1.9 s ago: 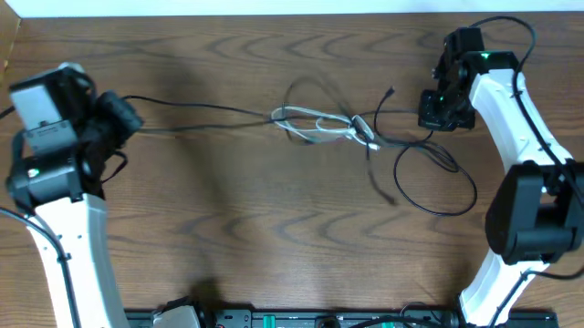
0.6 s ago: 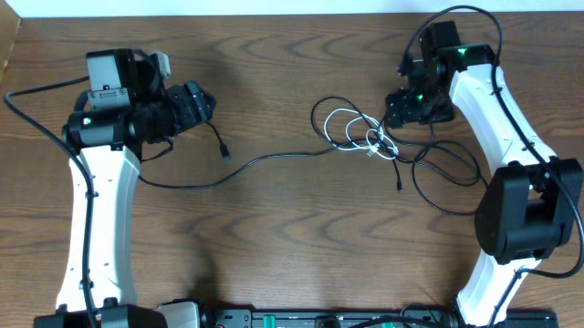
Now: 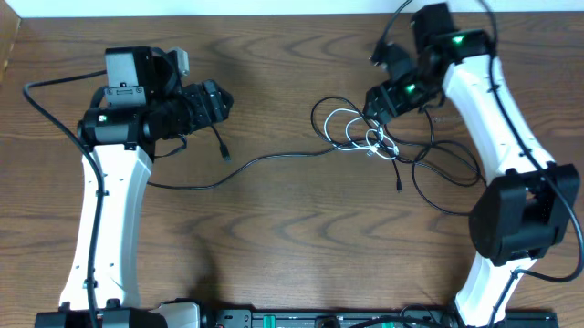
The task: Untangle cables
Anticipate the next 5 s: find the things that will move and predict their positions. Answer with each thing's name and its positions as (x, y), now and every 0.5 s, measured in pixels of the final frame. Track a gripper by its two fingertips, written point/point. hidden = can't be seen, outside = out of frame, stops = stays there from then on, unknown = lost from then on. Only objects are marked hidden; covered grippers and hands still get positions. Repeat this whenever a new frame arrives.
white cable: (363, 137) (363, 137) (352, 142) (332, 131) (338, 91) (374, 82) (383, 81) (385, 82) (387, 82) (391, 78) (400, 117)
black cable: (246, 159) (246, 159) (245, 163) (235, 165) (233, 161) (235, 160) (236, 160) (237, 160) (237, 164) (232, 163) (226, 171)
black cable: (411, 156) (411, 156) (401, 158) (389, 154) (392, 149) (400, 147) (402, 148) (403, 151) (400, 153) (397, 151) (391, 155)
robot's left gripper: (200, 110)/(232, 99) (201, 110)/(233, 99) (202, 114)/(233, 102) (209, 107)/(243, 96) (243, 94)/(280, 89) (308, 111)/(339, 122) (355, 123)/(377, 137) (367, 132)/(381, 142) (373, 146)/(374, 146) (355, 133)/(357, 133) (328, 144)/(337, 147)
robot's right gripper: (363, 118)/(389, 105) (354, 154)/(369, 147) (343, 163)/(346, 162) (328, 108)/(328, 108) (342, 44)/(342, 44) (394, 25)/(394, 25) (393, 32)/(393, 32) (393, 35)/(393, 35) (403, 34)/(403, 34) (454, 41)/(454, 41) (498, 86)/(501, 87)

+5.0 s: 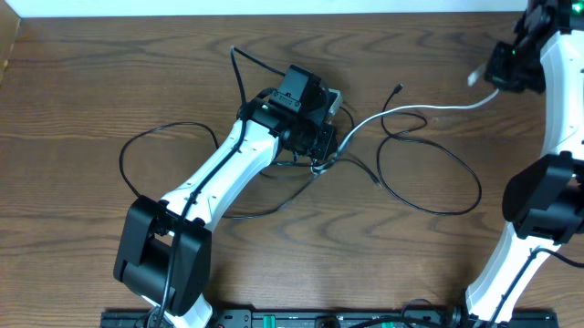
white cable: (400, 117) (394, 144) (394, 149) (396, 147) (395, 135) (364, 115) (307, 98) (305, 103) (307, 101) (389, 70) (437, 69)
black cable: (226, 171) (228, 175) (228, 176) (228, 176) (227, 172) (224, 164) (217, 159) (217, 159) (217, 159) (226, 150) (220, 157)
black cable: (391, 155) (386, 160) (385, 161) (386, 161) (387, 156) (368, 141) (319, 124) (321, 124) (322, 124) (347, 89) (304, 116)
robot's left gripper: (328, 144)/(337, 147) (335, 145)/(351, 150) (353, 169)/(363, 174) (350, 167)/(358, 171) (349, 168)/(350, 169) (322, 88)/(323, 88) (305, 61)/(306, 60) (307, 61)/(308, 60) (300, 65)/(301, 64) (214, 98)/(216, 97) (181, 113)/(182, 113)
robot's right gripper: (498, 86)/(501, 87) (474, 85)/(505, 94) (471, 84)/(503, 94) (470, 85)/(501, 94) (463, 85)/(493, 93) (400, 79)/(417, 79) (345, 80)/(355, 72) (302, 81)/(319, 78) (318, 93)/(318, 93) (450, 38)/(450, 38) (534, 44)/(534, 44)

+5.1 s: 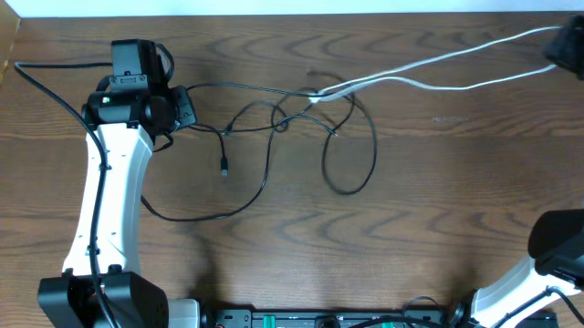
white cable: (447, 69) (532, 69) (551, 61) (544, 56) (538, 51) (531, 46) stops
black cable: (219, 159) (208, 165) (206, 164) (208, 163) (212, 161) (215, 159) (215, 159) (215, 162) stops
black cable: (296, 121) (270, 128) (262, 125) (267, 119) (274, 112) (281, 105) (281, 104) (284, 108) (288, 114) stops
robot's left gripper: (175, 113)/(177, 113) (151, 115)/(153, 114) (171, 113)/(172, 112) (205, 108)/(206, 107) (244, 42)/(245, 43) outside outside (243, 1)/(244, 1) (257, 26)/(258, 26) (263, 21)/(264, 21) (256, 48)/(267, 46)
robot's right gripper: (555, 46)/(555, 46) outside outside (576, 7)/outside (468, 9)/(504, 14) (368, 49)/(394, 32) (349, 81)/(358, 53) (301, 88)/(303, 63) (316, 65)/(317, 64) (309, 89)/(320, 75) (321, 80)/(321, 80)

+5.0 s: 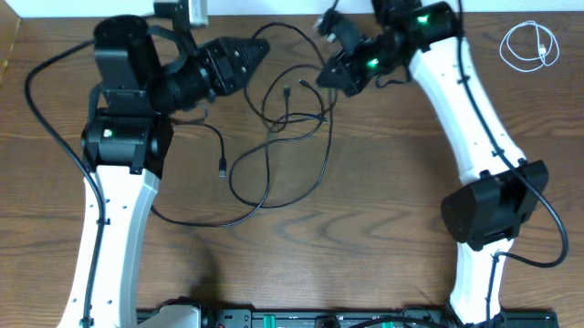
black cable: (215, 165) (221, 162) (224, 159) (227, 160) (228, 160) (228, 160) (228, 160) (228, 160) (228, 160) (227, 161) (262, 160)
black cable: (288, 113) (335, 100) (383, 91) (463, 98) (509, 106) (508, 111) stops
robot's left gripper: (256, 48)/(267, 46) (242, 94)/(268, 89) (273, 123)/(299, 124) (267, 122)/(294, 122) (267, 121)/(294, 122) (268, 119)/(294, 120) (223, 88)/(254, 85) (154, 127)/(184, 111) (148, 131)/(177, 114) stops
robot's right gripper: (321, 80)/(321, 80) (406, 49)/(406, 49) (450, 40)/(450, 40) outside outside outside (470, 42)/(513, 50) (318, 91)/(350, 81) (294, 125)/(318, 119) (278, 134)/(300, 129) (306, 132)/(306, 132)

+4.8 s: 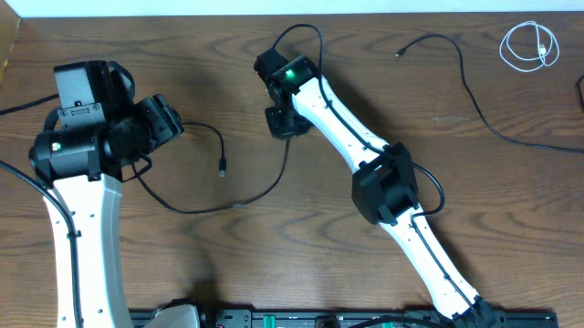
black cable: (226, 161) (315, 158) (404, 155) (493, 151) (495, 157) stops
robot's left gripper: (148, 133)/(178, 115) (148, 131)/(177, 114) (148, 128)/(177, 111) (148, 128)/(177, 110) (153, 127)/(181, 110) (148, 133)/(189, 108) stops
robot's right gripper: (289, 135)/(290, 135) (388, 79)/(388, 79) outside outside outside (464, 42)/(513, 44) (414, 45)/(471, 37) (429, 50)/(491, 35) (451, 65)/(518, 47) (437, 148)/(496, 135) (426, 179)/(480, 168)

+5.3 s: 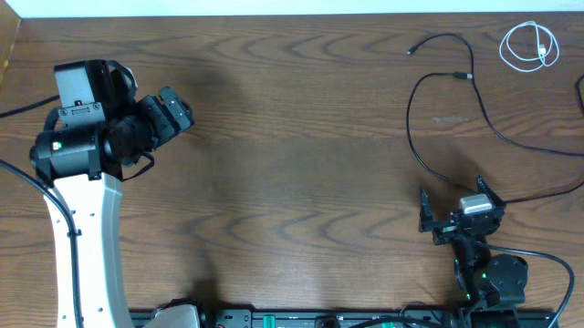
robot's left gripper: (149, 134)/(189, 108) (149, 134)/(189, 108) (149, 134)/(189, 108) (139, 134)/(183, 114) (141, 170)/(186, 157) (146, 194)/(189, 179) stops

